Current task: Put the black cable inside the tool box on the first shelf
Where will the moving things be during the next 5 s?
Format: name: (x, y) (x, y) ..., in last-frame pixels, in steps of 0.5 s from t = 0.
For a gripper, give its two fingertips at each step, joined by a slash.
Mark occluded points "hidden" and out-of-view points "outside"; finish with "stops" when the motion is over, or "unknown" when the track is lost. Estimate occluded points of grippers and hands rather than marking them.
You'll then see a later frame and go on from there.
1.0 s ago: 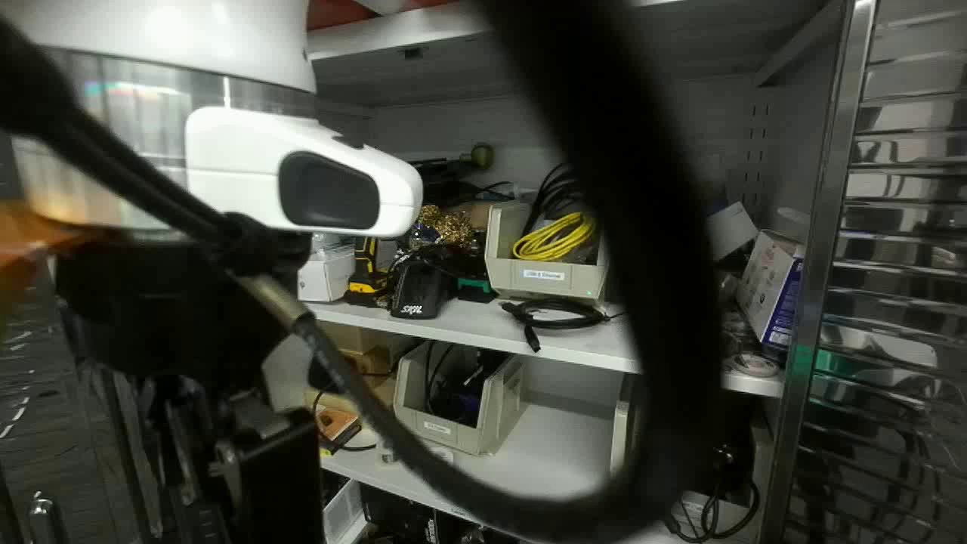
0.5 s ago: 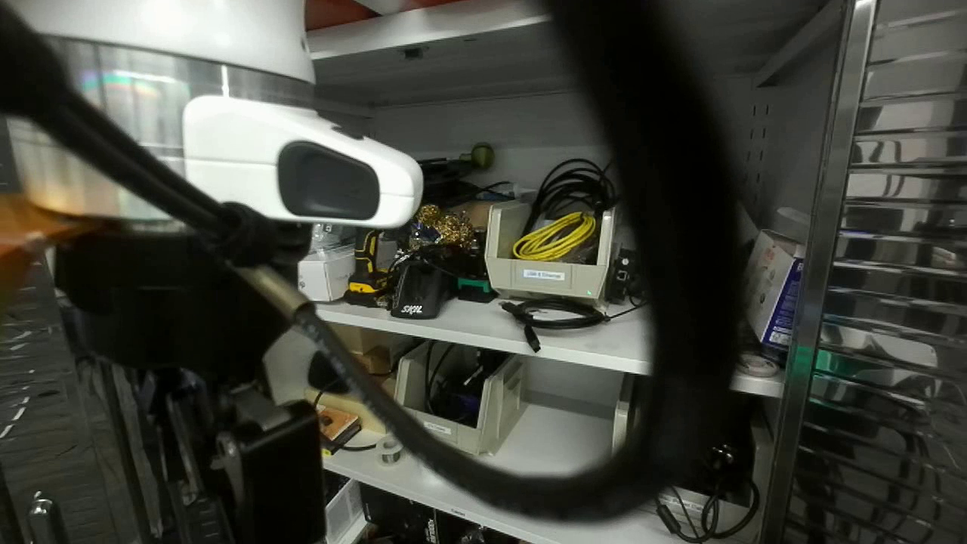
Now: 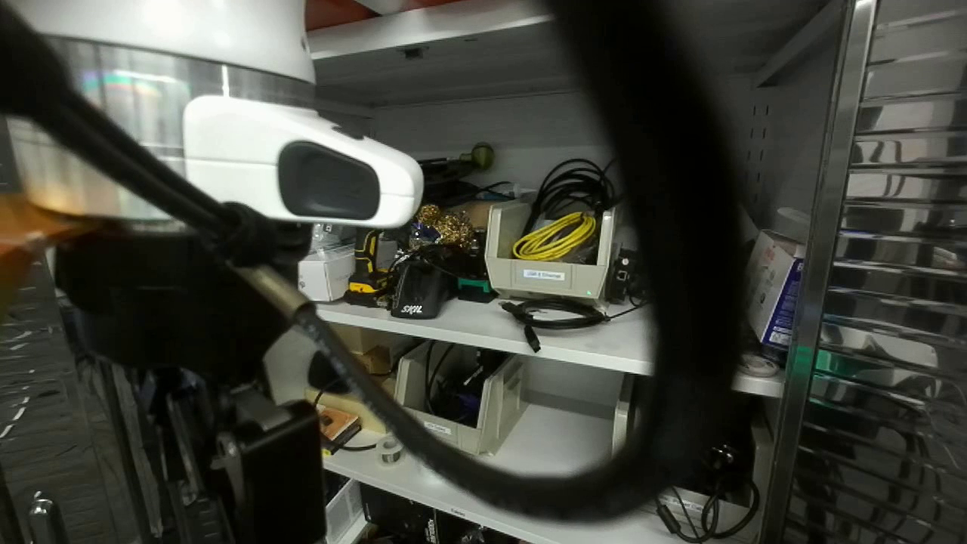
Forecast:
coiled black cable: (553, 317) (553, 317) (553, 317) (553, 317) (553, 317) (553, 317) (553, 317) (550, 319) (541, 320) (537, 308) (528, 285)
gripper: outside/(195, 478) outside/(291, 482) (499, 525)/(421, 464) (576, 356)/(508, 333) (627, 328)/(567, 308) (626, 324)/(575, 301) (605, 342)/(558, 318) (589, 345)/(567, 332) (579, 339)/(572, 335) (572, 304)/(565, 301) (559, 287)/(553, 284)

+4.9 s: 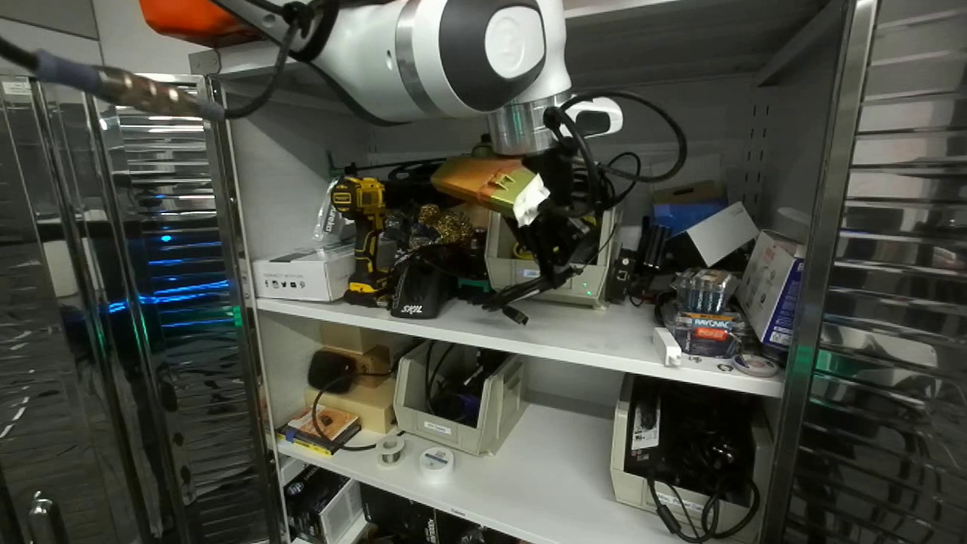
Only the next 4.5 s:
coiled black cable: (527, 292) (532, 266) (533, 233) (550, 234) (561, 232) (565, 228) (567, 230) (563, 228) stops
gripper: (559, 285)/(553, 282) (566, 264)/(560, 261) (559, 214)/(553, 211) (572, 232)/(567, 228) (582, 215)/(577, 213) (583, 222)/(578, 219) (581, 231)/(565, 220) (602, 222)/(558, 202) (508, 237)/(460, 208) (403, 295)/(344, 254)

